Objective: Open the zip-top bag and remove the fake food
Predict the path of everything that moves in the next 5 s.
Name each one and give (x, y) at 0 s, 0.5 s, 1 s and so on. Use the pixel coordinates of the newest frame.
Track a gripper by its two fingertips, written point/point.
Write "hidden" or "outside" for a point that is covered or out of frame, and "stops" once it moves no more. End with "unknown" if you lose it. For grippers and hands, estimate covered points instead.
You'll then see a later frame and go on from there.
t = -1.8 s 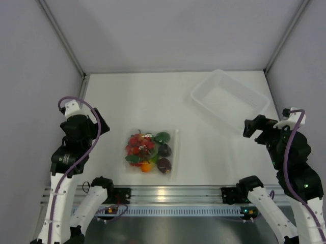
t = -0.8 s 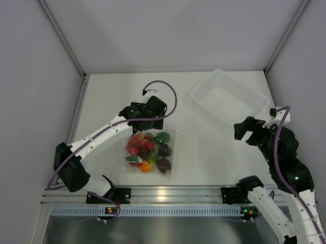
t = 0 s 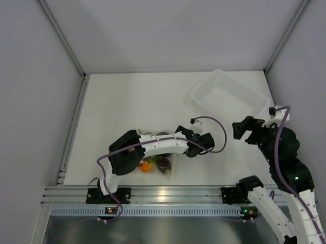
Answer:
clear zip-top bag with white dots: (151, 153) (151, 153) (152, 153) (162, 151) (165, 156) (169, 168) (171, 172) (171, 169) (175, 160) (178, 151) (182, 142)
dark purple fake plum: (165, 150) (164, 151) (164, 152) hidden hidden (170, 170) (170, 169) (170, 167) (172, 157) (174, 147) (176, 137)
green fake lime: (162, 138) (162, 138) (161, 139) (178, 139) (180, 149) (185, 163) (187, 167) (188, 165) (189, 156) (190, 148) (191, 141)
dark red fake apple: (164, 166) (163, 167) (162, 166) (158, 162) (147, 165) (149, 171) (151, 173) (151, 171) (155, 159) (159, 147) (163, 135)
fake orange: (146, 167) (145, 167) (147, 167) (157, 167) hidden hidden hidden hidden hidden hidden hidden
robot's left gripper: (170, 140)/(179, 145) (168, 146)/(171, 148) (171, 144)/(171, 144) (169, 134)/(169, 134) (168, 148)/(168, 148) (174, 161)/(174, 161) (176, 162)/(176, 162) (177, 161)/(177, 161) (177, 157)/(177, 157) (174, 134)/(176, 138) (193, 115)/(195, 126)
robot's right gripper: (234, 122)/(254, 125) (232, 122)/(253, 123) (233, 122)/(253, 124) (231, 124)/(251, 124) (205, 143)/(210, 127) (197, 155)/(195, 141) (196, 157)/(195, 149) (195, 157)/(194, 152) (194, 149)/(194, 148) (188, 136)/(188, 135) (190, 133)/(191, 133)

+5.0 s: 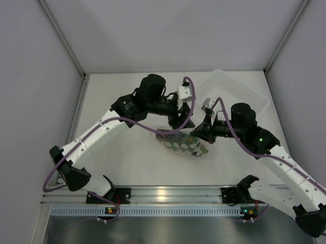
clear zip-top bag with white dots: (182, 142) (184, 145) (185, 147) (185, 147) (190, 148) (196, 149) (199, 146) (201, 145) (199, 150) stops
dark purple fake plum: (176, 137) (178, 138) (179, 139) (179, 139) (184, 141) (190, 143) (194, 141) (197, 139) (193, 144) stops
green fake lime: (191, 141) (193, 142) (194, 143) (194, 143) (199, 144) (205, 144) (209, 142) (211, 142) (209, 147) stops
dark red fake apple: (162, 135) (165, 137) (167, 137) (167, 138) (171, 141) (176, 143) (180, 140) (183, 138) (179, 143) stops
robot's left gripper: (192, 115)/(194, 126) (198, 126)/(197, 131) (194, 129)/(193, 132) (194, 130)/(193, 132) (191, 129)/(191, 130) (179, 132)/(179, 133) (168, 131)/(168, 132) (164, 129)/(164, 129) (170, 110)/(176, 122) (187, 116)/(190, 130) (185, 116)/(188, 129)
robot's right gripper: (190, 133)/(190, 133) (193, 134)/(193, 133) (193, 133)/(193, 133) (193, 133)/(193, 133) (196, 133)/(196, 132) (204, 133)/(204, 133) (210, 130)/(211, 130) (213, 128)/(213, 128) (208, 136)/(208, 135) stops

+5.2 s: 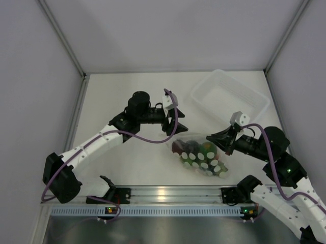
clear zip-top bag with white dots: (199, 154) (201, 149) (200, 152) (200, 150) (186, 135) (152, 122) (151, 129) (151, 131) (150, 132) (152, 133) (153, 133)
dark purple fake plum: (193, 147) (193, 142) (193, 145) (193, 144) (181, 133) (152, 124) (152, 126) (154, 129) (154, 130) (157, 130) (158, 131)
green fake lime: (208, 149) (208, 146) (208, 147) (208, 146) (194, 131) hidden hidden (158, 117) (159, 118) stops
dark red fake apple: (179, 147) (181, 141) (179, 144) (179, 143) (167, 138) (156, 128) (159, 134) (157, 140) (157, 140) (162, 139) (161, 142)
fake orange: hidden hidden hidden hidden hidden (146, 135) (152, 144) (147, 146) (146, 146) (150, 146) (150, 147)
red fake grape bunch with leaf: hidden hidden hidden hidden hidden (140, 130) (141, 138) (139, 138) (139, 139) (142, 139) (143, 138)
robot's left gripper: (185, 116)/(188, 129) (183, 117)/(186, 128) (185, 123)/(186, 132) (187, 131)/(187, 132) (179, 115)/(179, 115) (153, 104)/(153, 104) (155, 109)/(155, 109) (157, 113)/(157, 113) (153, 113)/(153, 113) (153, 115)/(153, 115) (163, 116)/(163, 116)
robot's right gripper: (206, 136)/(206, 136) (206, 135)/(206, 135) (206, 135)/(206, 135) (205, 134)/(205, 134) (202, 125)/(202, 124) (187, 114)/(195, 113) (169, 119)/(176, 119) (157, 130)/(164, 129) (166, 133)/(168, 133) (179, 129)/(181, 128) (174, 125)/(177, 125)

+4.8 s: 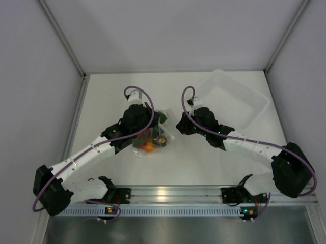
clear zip-top bag with white dots: (153, 133) (154, 133) (156, 134) (157, 133) (158, 133) (160, 132) (160, 132) (160, 132) (161, 134) (164, 133) (167, 133)
dark purple fake plum: (157, 131) (161, 131) (164, 131) (168, 129) (172, 128) (182, 121) (195, 112) hidden (221, 100) (218, 97) (218, 96)
green fake lime: (160, 118) (163, 119) (165, 120) (166, 119) (167, 118) (166, 119) (166, 119) (168, 121) (170, 124) (172, 122) (176, 122)
dark red fake apple: (160, 141) (161, 143) (163, 144) (164, 143) (165, 141) (165, 141) (165, 142) (164, 144) (162, 146) (169, 142) (175, 141)
fake orange: (149, 147) (151, 148) (152, 148) (154, 147) (155, 147) (155, 146) (155, 147) (154, 147) (152, 147) (160, 147) (166, 148)
red fake grape bunch with leaf: (142, 138) (145, 139) (147, 139) (148, 139) (150, 139) (149, 139) (148, 139) (147, 139) (147, 140) (152, 139) (157, 139)
robot's left gripper: (159, 115)/(159, 115) (165, 117)/(165, 117) (165, 116)/(165, 116) (168, 118)/(168, 118) (163, 115)/(163, 115) (160, 115)/(160, 115) (159, 115)/(159, 115) (162, 118)/(162, 118) (165, 121)/(165, 121) (164, 116)/(164, 116) (169, 114)/(169, 114)
robot's right gripper: (177, 126)/(180, 125) (167, 126)/(171, 125) (159, 134)/(170, 132) (158, 133)/(168, 132) (163, 128)/(172, 127) (173, 121)/(184, 119) (202, 99)/(214, 99) (216, 99)/(227, 100) (214, 101)/(232, 102) (203, 103)/(214, 106) (184, 118)/(191, 118)

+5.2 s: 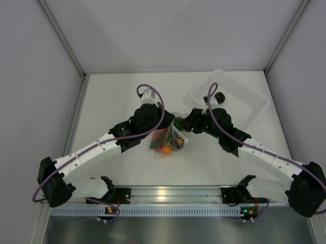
clear zip-top bag with white dots: (169, 134) (173, 137) (172, 139) (171, 140) (169, 139) (168, 139) (167, 140) (168, 141) (170, 142) (173, 142) (174, 141)
dark red fake apple: (177, 143) (183, 143) (186, 142) (185, 140) (183, 140) (181, 140) (182, 140) (183, 142) (184, 144) (186, 144) (187, 143)
fake orange: (167, 149) (172, 150) (174, 151) (173, 151) (172, 153) (170, 152) (170, 152) (170, 153) (170, 153) (174, 154) (177, 153)
red fake grape bunch with leaf: (159, 140) (162, 142) (161, 144) (159, 146) (158, 146) (157, 145) (157, 146) (157, 146) (159, 146) (162, 145) (165, 144)
robot's left gripper: (173, 116)/(173, 116) (183, 120)/(183, 120) (186, 124)/(186, 124) (183, 124)/(183, 124) (178, 121)/(178, 121) (174, 118)/(174, 118) (179, 120)/(179, 120) (178, 123)/(178, 123) (178, 123)/(178, 123) (186, 122)/(186, 122) (170, 124)/(170, 124)
robot's right gripper: (179, 122)/(186, 122) (177, 123)/(187, 122) (171, 125)/(184, 124) (168, 124)/(179, 123) (171, 123)/(182, 122) (175, 119)/(182, 118) (165, 126)/(178, 123) (170, 131)/(182, 129) (176, 127)/(187, 125) (186, 124)/(197, 122) (188, 125)/(199, 123)

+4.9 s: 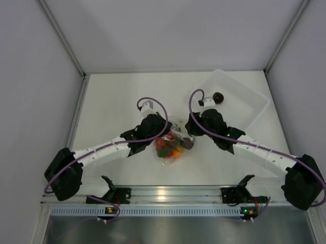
clear zip-top bag with white dots: (174, 141) (175, 140) (176, 140) (174, 140) (172, 142) (169, 145) stops
green fake lime: hidden (230, 98) (239, 115) hidden (244, 112) (243, 112) (243, 112) (243, 112) (243, 112) hidden (243, 112)
dark red fake apple: (187, 143) (187, 143) (186, 145) (184, 146) (182, 151) (179, 157) (179, 155) (180, 153) (181, 149) (212, 111) (228, 107)
fake orange: (177, 153) (176, 154) (175, 154) (173, 154) (170, 156) (165, 157) (160, 154) (158, 155) stops
red fake grape bunch with leaf: (165, 144) (165, 144) (164, 144) (162, 144) (160, 145) (159, 144) (163, 135) (162, 133) stops
robot's left gripper: (170, 124)/(170, 124) (172, 125)/(172, 125) (174, 125)/(174, 125) (177, 122)/(177, 122) (181, 126)/(181, 126) (186, 135)/(186, 135) (178, 138)/(178, 138) (173, 140)/(173, 140) (171, 139)/(171, 139) (168, 138)/(168, 138) (166, 138)/(166, 138)
robot's right gripper: (187, 125)/(198, 123) (221, 93)/(234, 95) (230, 105)/(247, 110) (199, 113)/(208, 113) (185, 142)/(194, 140) (179, 150)/(188, 148) (174, 160)/(186, 158) (173, 155)/(184, 153) (176, 148)/(185, 145) (206, 113)/(217, 114) (226, 104)/(237, 106)

